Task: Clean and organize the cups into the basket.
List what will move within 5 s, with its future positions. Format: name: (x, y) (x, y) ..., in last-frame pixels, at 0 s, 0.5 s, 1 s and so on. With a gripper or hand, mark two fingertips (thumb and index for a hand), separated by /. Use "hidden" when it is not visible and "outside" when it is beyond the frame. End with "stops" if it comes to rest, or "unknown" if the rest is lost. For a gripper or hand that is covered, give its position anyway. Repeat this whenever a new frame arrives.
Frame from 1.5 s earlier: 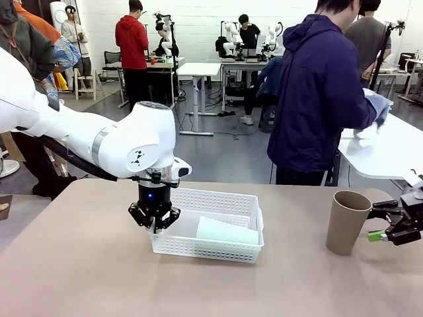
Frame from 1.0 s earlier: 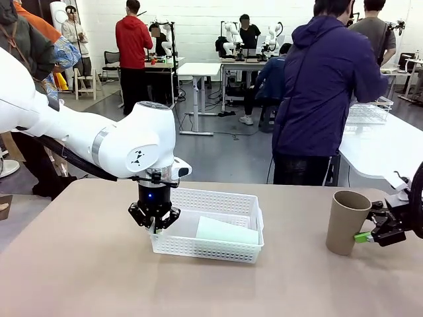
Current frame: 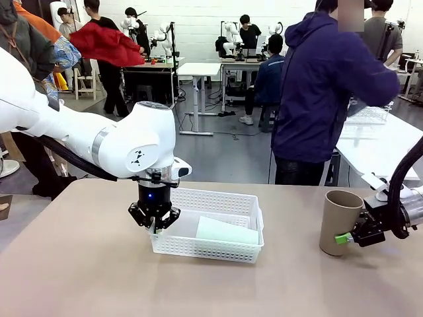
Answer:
brown cup: (340, 222) (349, 196) (359, 171) (368, 145) (324, 144) (256, 162) (233, 188) (223, 196) (227, 202) (227, 206) (226, 208)
blue-gray cloth: (362, 102) hidden hidden hidden hidden hidden (373, 101) (370, 114) (358, 117) (362, 119) hidden
robot's right gripper: (326, 231)/(329, 235) (331, 215)/(343, 228) (351, 157)/(366, 164) (350, 157)/(365, 164) (313, 146)/(322, 156) (254, 179)/(260, 191) (234, 196)/(237, 207) (228, 201)/(230, 214) (230, 207)/(233, 220) stops

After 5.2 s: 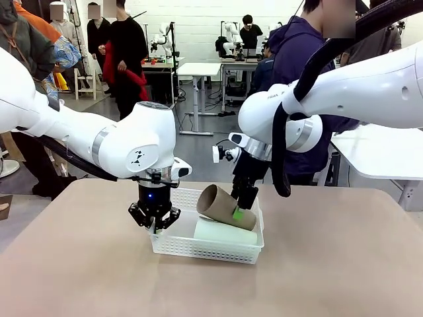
brown cup: hidden hidden hidden hidden (374, 98) (371, 101) (348, 176) (362, 244) stops
blue-gray cloth: hidden hidden (378, 109) (377, 116) (371, 134) (373, 143) (373, 143) (373, 144) (373, 144) (372, 144) (382, 146)
hand on the left: outside outside outside (386, 99)/(389, 104) (384, 126)/(383, 135) (372, 113)/(375, 117) (345, 181)/(340, 197) (354, 244)/(345, 262) (354, 193)/(348, 209) (384, 160)/(385, 170) (385, 132)/(388, 138)
hand on the right: outside outside outside (364, 94)/(369, 94) (370, 96)/(379, 100) (362, 100)/(382, 106) (372, 130)/(378, 129) (387, 137)/(393, 139) (382, 126)/(389, 129) outside outside
robot's right gripper: (232, 203)/(235, 218) (233, 200)/(235, 215) (244, 182)/(247, 195) (368, 140)/(384, 151) (396, 182)/(416, 198) (396, 181)/(413, 198) (395, 182)/(412, 198) (395, 182)/(412, 199) (395, 182)/(412, 199) (398, 212)/(420, 235) (391, 238)/(416, 266)

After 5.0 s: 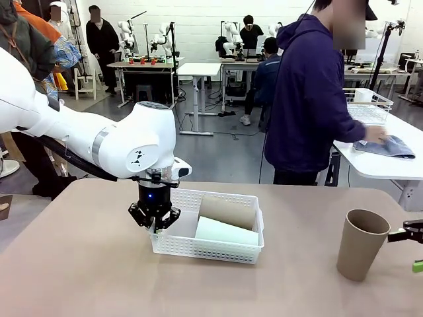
brown cup: (362, 244) (362, 244) (362, 244) (362, 244) (359, 245) (358, 244) (360, 181) (355, 141) (342, 143) (276, 138) (245, 181)
blue-gray cloth: (382, 146) (368, 133) (378, 132) (385, 143) (378, 143) (380, 147) (377, 146) hidden hidden (379, 141) (381, 145)
hand on the left: (385, 132)/(388, 138) (385, 118)/(389, 125) (400, 117)/(402, 124) (383, 136)/(381, 144) (408, 146)/(405, 156) (392, 134)/(394, 140) outside outside outside (408, 122)/(409, 130) (413, 143)/(418, 148)
hand on the right: outside (356, 98)/(359, 95) (364, 102)/(368, 98) (347, 114)/(350, 110) outside outside outside outside outside outside outside
robot's right gripper: (391, 238)/(416, 266) (383, 246)/(406, 274) (367, 246)/(384, 270) (354, 242)/(369, 265) (343, 247)/(356, 265) (343, 251)/(348, 258) (340, 202)/(357, 219) (335, 149)/(352, 158) (336, 153)/(353, 163) (266, 144)/(275, 151) (247, 191)/(255, 200)

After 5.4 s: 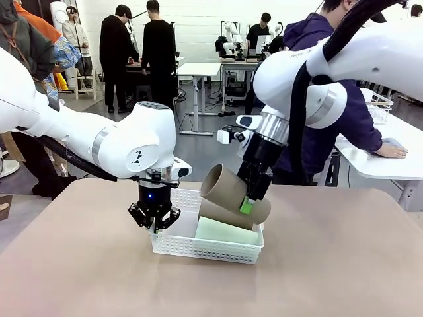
brown cup: (234, 195) (224, 201) (223, 207) (229, 209) stops
hand on the left: (399, 148)/(408, 152) (382, 150)/(391, 153) (381, 151)/(388, 155) (381, 151)/(388, 155) (384, 153)/(391, 157) outside (383, 154)/(389, 158) stops
robot's right gripper: (236, 201)/(243, 212) (226, 207)/(231, 218) (223, 206)/(228, 217) (225, 201)/(230, 213) (264, 153)/(272, 163) (330, 154)/(348, 169) (340, 157)/(359, 174) (339, 156)/(359, 174) (339, 156)/(359, 174) (362, 158)/(382, 161) outside

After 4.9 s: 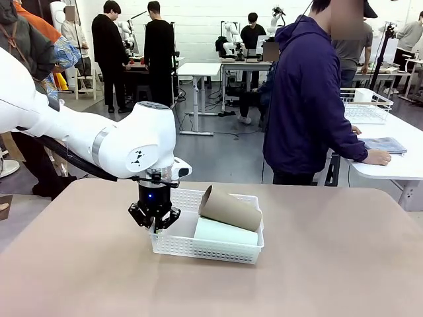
white plastic basket: (206, 227) (206, 227) (205, 226) (204, 226) (142, 215) (95, 209) (87, 211) stops
mint green cup: (225, 235) (225, 235) (224, 235) (222, 235) (156, 224) (108, 217) (99, 220) stops
brown cup: hidden hidden hidden hidden (140, 199) (122, 197) (112, 199) stops
brown cup: (229, 209) (229, 209) (228, 209) (227, 209) (163, 198) (118, 192) (108, 193) stops
robot's left gripper: (156, 238)/(154, 237) (156, 238)/(154, 237) (156, 238)/(154, 237) (152, 236)/(151, 235) (86, 219)/(84, 219) (46, 222)/(45, 222) (50, 222)/(23, 220) (50, 217)/(30, 216) (54, 213)/(24, 211) (56, 207)/(25, 206) (31, 195)/outside

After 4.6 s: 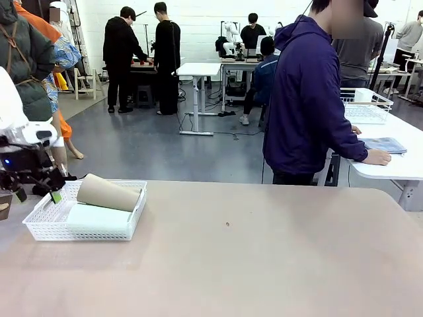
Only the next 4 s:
robot's left gripper: (56, 201)/(24, 201) (24, 201)/outside (18, 206)/outside (15, 169)/outside outside outside outside outside outside

